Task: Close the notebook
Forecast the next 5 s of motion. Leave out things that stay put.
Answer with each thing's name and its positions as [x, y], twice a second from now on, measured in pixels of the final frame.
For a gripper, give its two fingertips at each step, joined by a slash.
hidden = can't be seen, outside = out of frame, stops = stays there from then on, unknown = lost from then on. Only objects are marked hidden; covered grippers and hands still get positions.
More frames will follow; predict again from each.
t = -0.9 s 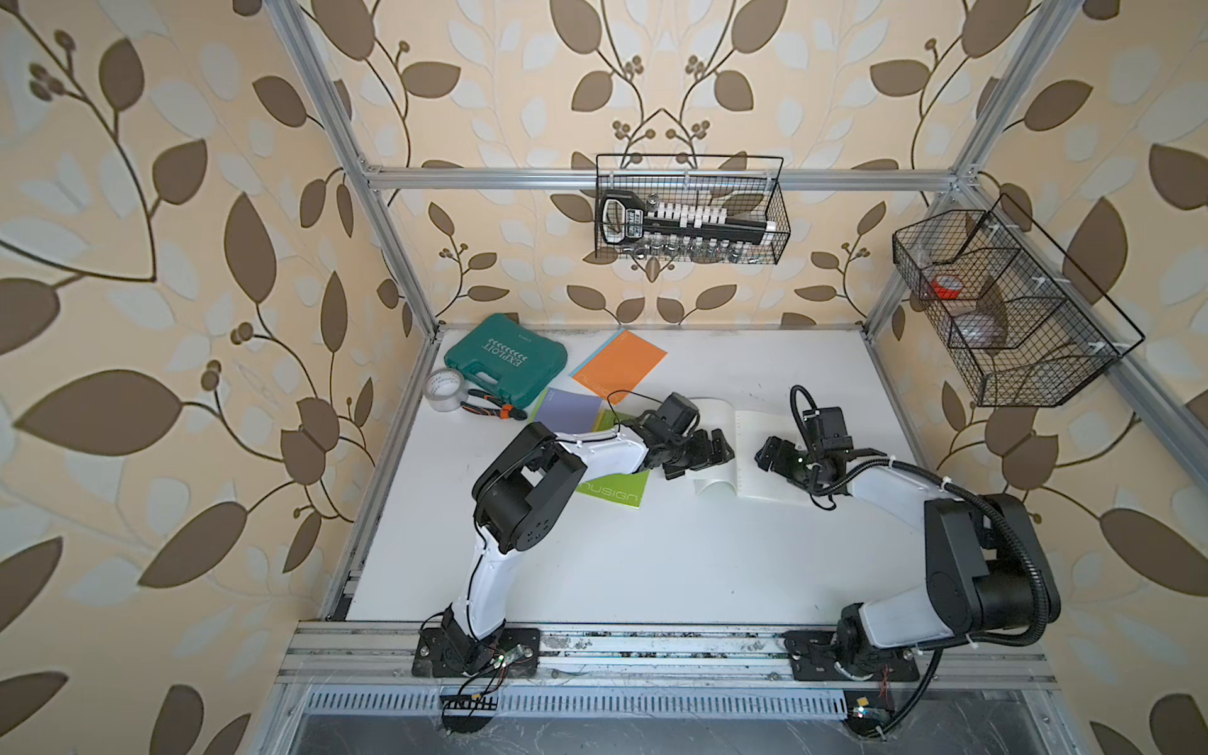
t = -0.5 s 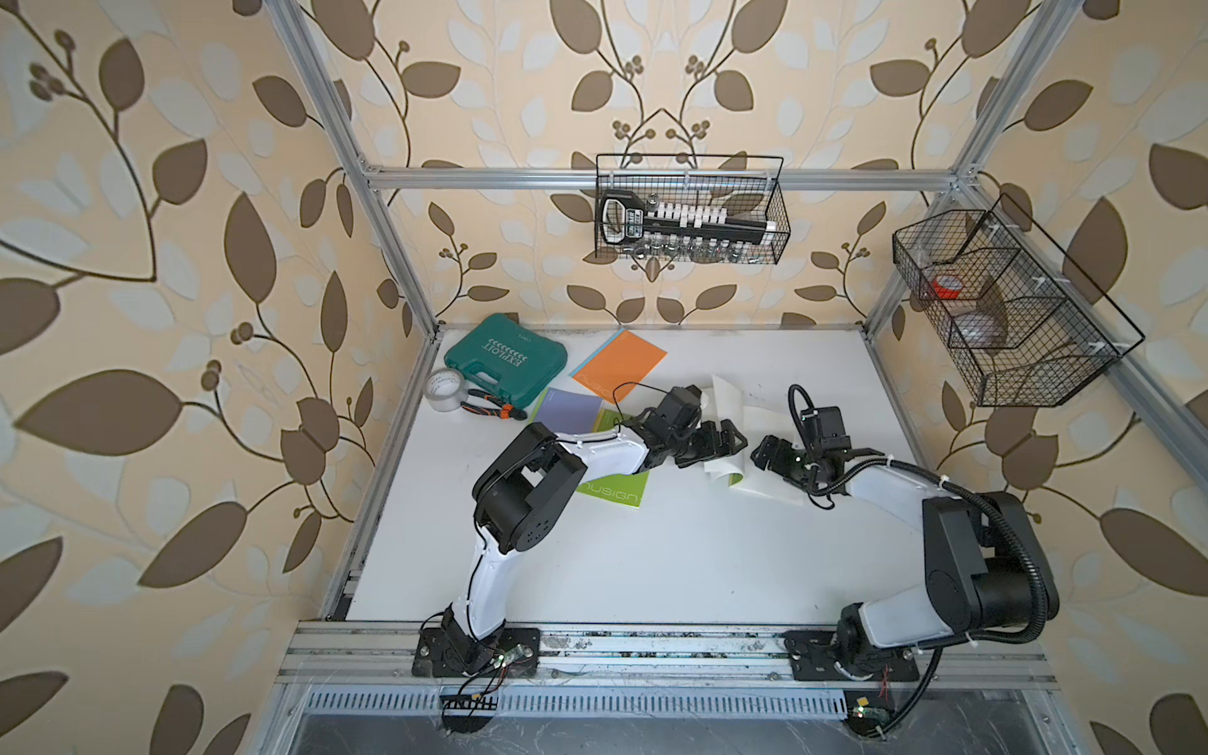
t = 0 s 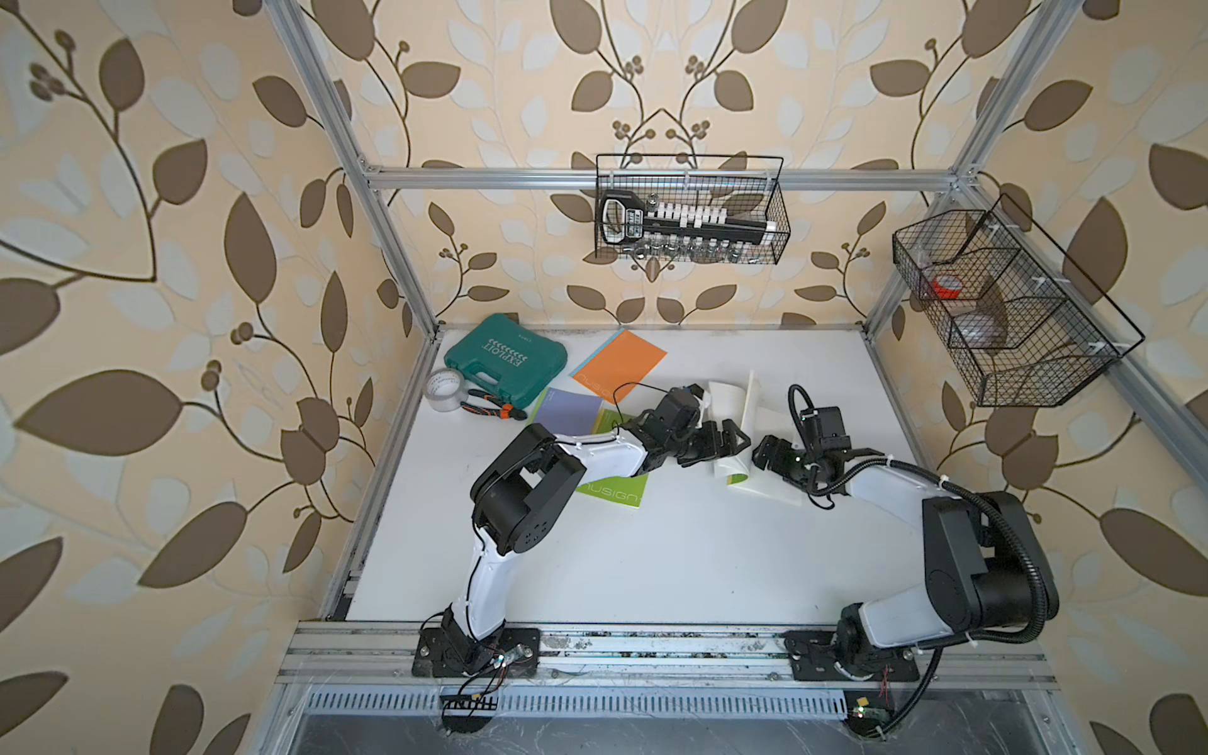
green notebook: [757, 447] [753, 445] [751, 445] [751, 445] [750, 445] [749, 445] [720, 451] [694, 463] stops
robot's left gripper: [716, 451]/[751, 442] [724, 442]/[758, 432] [718, 445]/[752, 436] [708, 452]/[742, 442] [706, 455]/[740, 444] [689, 455]/[722, 443] [644, 450]/[676, 432] [604, 456]/[638, 436] [599, 462]/[634, 441] [590, 465]/[624, 442] [539, 454]/[577, 428]
robot's right gripper: [751, 456]/[784, 474] [736, 452]/[767, 468] [744, 452]/[772, 471] [747, 440]/[763, 463] [757, 433]/[768, 453] [762, 468]/[763, 469] [735, 470]/[735, 470] [717, 482]/[718, 482] [711, 484]/[711, 485] [715, 474]/[732, 485] [756, 427]/[794, 445]

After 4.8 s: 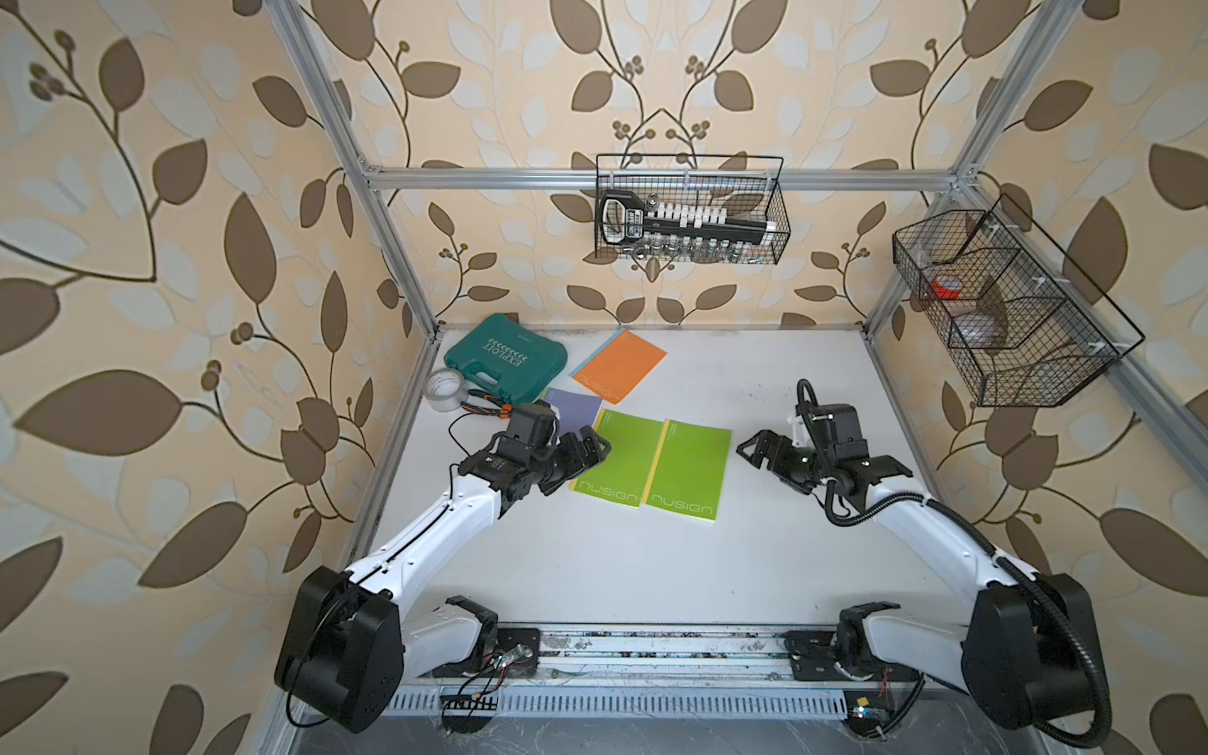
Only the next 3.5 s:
robot's left gripper: [571, 469]/[607, 446] [495, 429]/[540, 406] [437, 442]/[485, 425] [452, 441]/[498, 426] [471, 443]/[517, 436] [496, 447]/[541, 447] stops
robot's right gripper: [738, 449]/[770, 468] [781, 407]/[826, 425] [814, 418]/[864, 434] [807, 435]/[856, 449] [795, 428]/[843, 436] stops

